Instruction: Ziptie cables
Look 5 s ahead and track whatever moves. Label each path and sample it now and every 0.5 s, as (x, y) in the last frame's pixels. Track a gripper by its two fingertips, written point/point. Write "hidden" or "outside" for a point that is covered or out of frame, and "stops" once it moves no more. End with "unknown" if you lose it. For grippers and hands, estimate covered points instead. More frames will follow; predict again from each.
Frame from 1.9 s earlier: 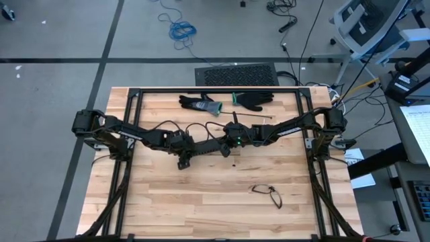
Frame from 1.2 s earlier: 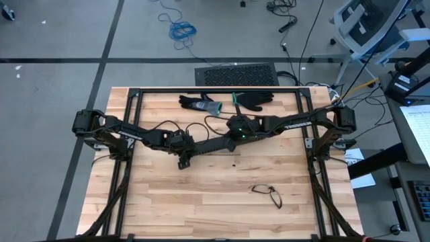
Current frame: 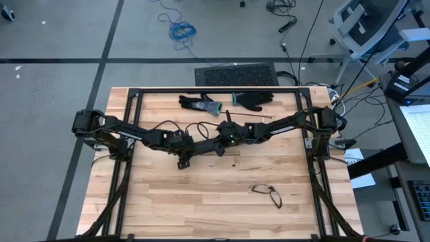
robot's left gripper: (190, 147)/(192, 156) (190, 147)/(192, 156) (190, 147)/(192, 156) (192, 147)/(194, 156) (191, 145)/(196, 159) (196, 140)/(199, 156) (183, 149)/(189, 163) (164, 153)/(175, 163) (171, 149)/(181, 160) (173, 147)/(181, 158) (176, 145)/(184, 157)
robot's right gripper: (216, 143)/(216, 143) (219, 145)/(219, 145) (221, 144)/(221, 144) (223, 141)/(223, 141) (223, 141)/(223, 141) (220, 132)/(220, 132) (267, 106)/(267, 106) (267, 107)/(267, 107) (269, 108)/(269, 108) (269, 116)/(269, 116) (259, 121)/(259, 121)

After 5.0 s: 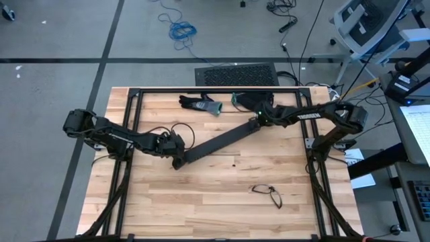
black slotted cable duct: (222, 141) (221, 142) (220, 144) (219, 147) stops
robot's left gripper: (176, 145)/(184, 157) (176, 143)/(183, 156) (177, 140)/(183, 154) (173, 139)/(177, 154) (174, 138)/(177, 153) (171, 141)/(177, 155) (174, 138)/(179, 152) (166, 133)/(173, 148) (165, 132)/(173, 146) (167, 140)/(172, 155) (174, 142)/(177, 157)
robot's right gripper: (259, 121)/(259, 121) (257, 126)/(257, 126) (256, 129)/(256, 129) (256, 137)/(256, 137) (261, 142)/(261, 142) (261, 140)/(261, 140) (261, 138)/(261, 138) (268, 136)/(268, 136) (270, 142)/(270, 142) stops

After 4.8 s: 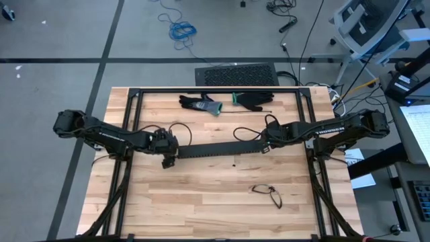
robot's left gripper: (171, 143)/(175, 158) (176, 142)/(179, 157) (176, 142)/(179, 157) (176, 141)/(179, 157) (168, 145)/(173, 159) (178, 114)/(184, 129) (170, 117)/(175, 131) (174, 133)/(173, 146) (174, 132)/(176, 146) (169, 130)/(176, 142) (169, 131)/(177, 144)
robot's right gripper: (270, 141)/(270, 141) (268, 140)/(268, 140) (265, 142)/(265, 142) (266, 143)/(266, 143) (285, 139)/(285, 139) (253, 129)/(253, 129) (289, 107)/(289, 107) (294, 123)/(294, 123) (275, 140)/(275, 140) (268, 142)/(268, 142) (264, 148)/(264, 148)

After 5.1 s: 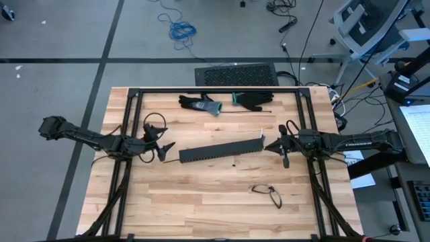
robot's left gripper: (169, 130)/(176, 144) (174, 137)/(176, 152) (174, 136)/(176, 151) (174, 131)/(176, 147) (168, 125)/(171, 141) (169, 127)/(171, 144) (171, 137)/(169, 155) stops
robot's right gripper: (264, 148)/(264, 148) (264, 149)/(264, 149) (264, 149)/(264, 149) (271, 143)/(271, 143) (272, 143)/(272, 143) (273, 148)/(273, 148) stops

